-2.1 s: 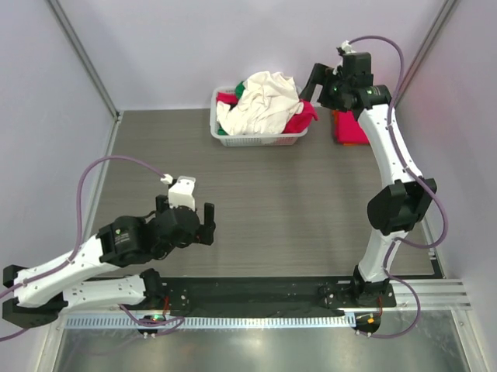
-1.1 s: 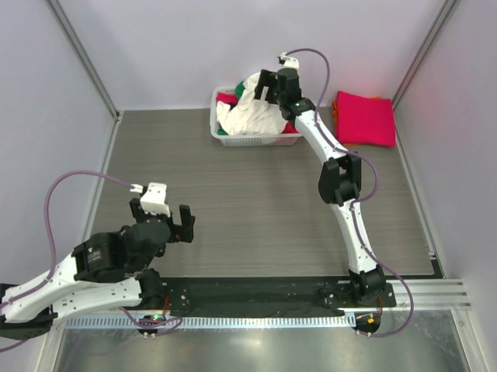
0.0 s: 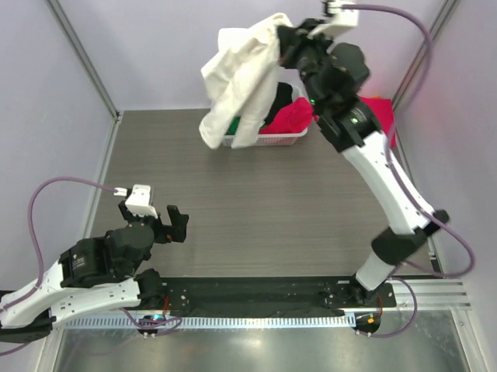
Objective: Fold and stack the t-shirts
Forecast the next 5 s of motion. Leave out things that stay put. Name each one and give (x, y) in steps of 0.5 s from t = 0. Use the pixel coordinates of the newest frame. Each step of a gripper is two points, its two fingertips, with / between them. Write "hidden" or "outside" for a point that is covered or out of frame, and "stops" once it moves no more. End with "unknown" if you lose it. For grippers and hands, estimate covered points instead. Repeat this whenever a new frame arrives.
white Coca-Cola t-shirt: (242, 77) (258, 208) stops
white laundry basket of clothes: (259, 116) (259, 116) (259, 116) (259, 116) (241, 124) (200, 141) (137, 150) (125, 140) (123, 130) stops
robot's left gripper: (158, 211)/(188, 214) (158, 211)/(189, 214) (184, 184)/(215, 185) (199, 128)/(221, 123) (214, 129)/(217, 127) (163, 175)/(166, 172) (135, 190)/(135, 187) (135, 162)/(134, 159) (135, 165)/(140, 141) (146, 179)/(163, 160) (201, 189)/(218, 180)
robot's right gripper: (278, 30)/(279, 30) (323, 163)/(351, 173) (315, 175)/(342, 185) (308, 181)/(334, 190) (305, 183)/(330, 192) (303, 182)/(327, 191) (308, 182)/(333, 191) (310, 190)/(335, 199) (287, 189)/(313, 192) (244, 163)/(270, 161) (266, 159)/(293, 158)

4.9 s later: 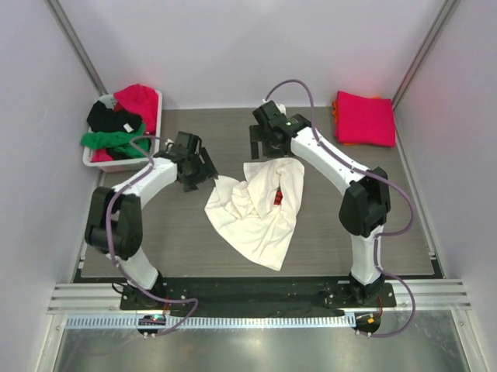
white Coca-Cola t-shirt: (258, 209) (258, 209) (256, 211) (254, 216) (252, 218) (269, 186) (285, 153) (295, 192) (294, 207) (283, 212) (283, 212)
robot's left gripper: (198, 187)/(216, 177) (217, 176)/(223, 172) (205, 180)/(205, 180) (201, 200)/(201, 200) (198, 202)/(198, 202) (164, 161)/(164, 161) (139, 136)/(139, 136) (199, 180)/(199, 180) (258, 213)/(261, 212) (203, 194)/(228, 185) (169, 199)/(190, 189)
robot's right gripper: (259, 157)/(285, 155) (289, 158)/(317, 159) (249, 150)/(272, 149) (221, 179)/(239, 174) (235, 171)/(235, 171) (307, 84)/(308, 84) (355, 89)/(355, 89) (384, 157)/(386, 159) (321, 168)/(346, 181) (251, 233)/(278, 233) (243, 275)/(265, 271)

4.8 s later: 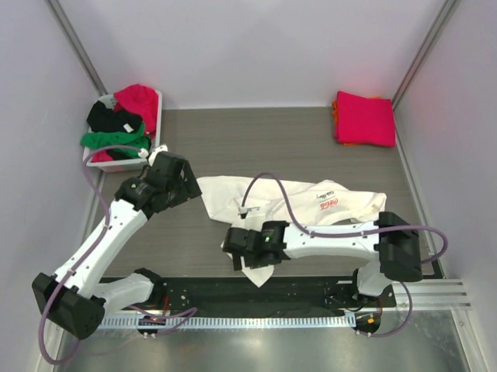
white Coca-Cola t-shirt: (283, 212) (283, 212) (283, 212) (285, 210) (287, 207) (282, 199) (268, 180) (248, 174) (253, 206) (257, 223) (259, 224)
robot's left gripper: (173, 200)/(197, 190) (170, 196)/(190, 185) (174, 197)/(192, 187) (180, 199)/(196, 191) (192, 192)/(205, 185) (203, 182)/(203, 182) (186, 144)/(186, 144) (114, 112)/(114, 112) (40, 153)/(40, 153) (109, 108)/(109, 108) (151, 173)/(168, 159)
robot's right gripper: (240, 263)/(266, 259) (248, 279)/(266, 276) (258, 278)/(259, 278) (272, 266)/(273, 266) (289, 249)/(289, 249) (297, 240)/(297, 240) (315, 177)/(316, 177) (402, 127)/(403, 127) (462, 143)/(462, 142) (396, 77)/(396, 77) (300, 132)/(325, 128)

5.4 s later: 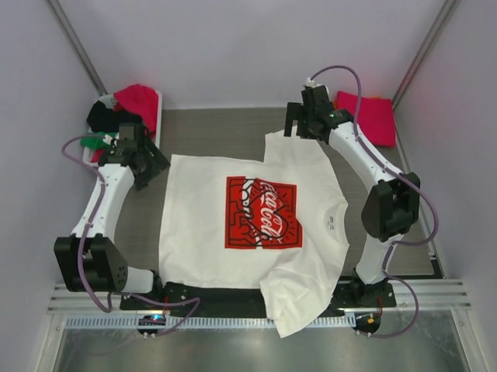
white Coca-Cola t-shirt: (259, 222) (259, 217) (259, 211) (262, 195) stops
robot's left gripper: (149, 183)/(167, 169) (169, 199)/(184, 188) (180, 184)/(193, 175) (181, 173)/(195, 163) (161, 185)/(178, 173) (160, 239)/(172, 225) (162, 259)/(172, 245) (169, 243)/(169, 243) (170, 240)/(170, 240) (169, 239)/(169, 239) (160, 224)/(160, 224)
robot's right gripper: (289, 133)/(315, 135) (302, 178)/(327, 183) (301, 159)/(324, 164) (299, 141)/(321, 145) (315, 134)/(342, 142) (320, 219)/(345, 232) (319, 226)/(343, 241) (302, 246)/(327, 257) (298, 282)/(320, 286) (301, 285)/(301, 285) (303, 258)/(303, 258)

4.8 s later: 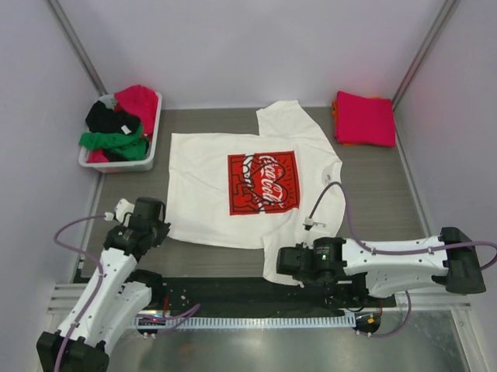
white Coca-Cola t-shirt: (261, 194) (259, 191) (257, 188) (256, 173) (256, 169) stops
robot's left gripper: (165, 230)/(165, 230) (157, 226)/(157, 226) (160, 228)/(160, 228) (162, 197)/(162, 197) (163, 182)/(163, 182) (156, 184)/(169, 176) (149, 188)/(167, 176) (147, 213)/(167, 203) stops
robot's right gripper: (300, 274)/(300, 274) (315, 253)/(316, 253) (325, 229)/(325, 229) (326, 176)/(326, 176) (326, 163)/(326, 163) (314, 152)/(335, 156) (302, 170)/(321, 177) (296, 180)/(307, 185) (299, 183)/(310, 187) (301, 185)/(304, 187) (293, 149)/(294, 150)

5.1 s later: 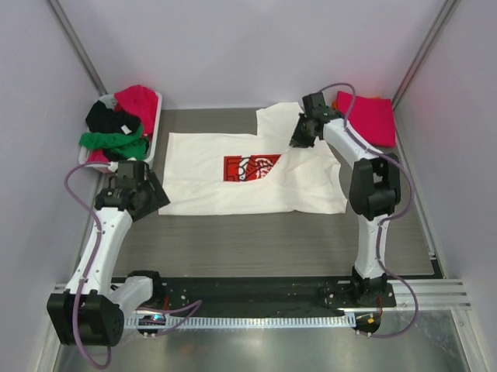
white Coca-Cola t-shirt: (256, 167) (256, 167) (256, 167) (256, 167) (257, 170) (258, 182) (259, 195) stops
robot's left gripper: (147, 213)/(166, 203) (148, 215)/(166, 203) (158, 224)/(173, 210) (160, 218)/(170, 206) (163, 203)/(163, 203) (156, 221)/(157, 220) (139, 222)/(158, 200) (131, 216)/(156, 200) (129, 213)/(154, 197) (129, 213)/(154, 197) (135, 205)/(160, 191)
robot's right gripper: (290, 145)/(294, 146) (305, 162)/(325, 169) (334, 208)/(352, 218) (336, 205)/(342, 209) (346, 203)/(346, 203) (350, 226)/(350, 227) (337, 183)/(356, 202) (306, 107)/(321, 117) (290, 113)/(300, 119) (291, 120)/(291, 120) (296, 117)/(296, 117)

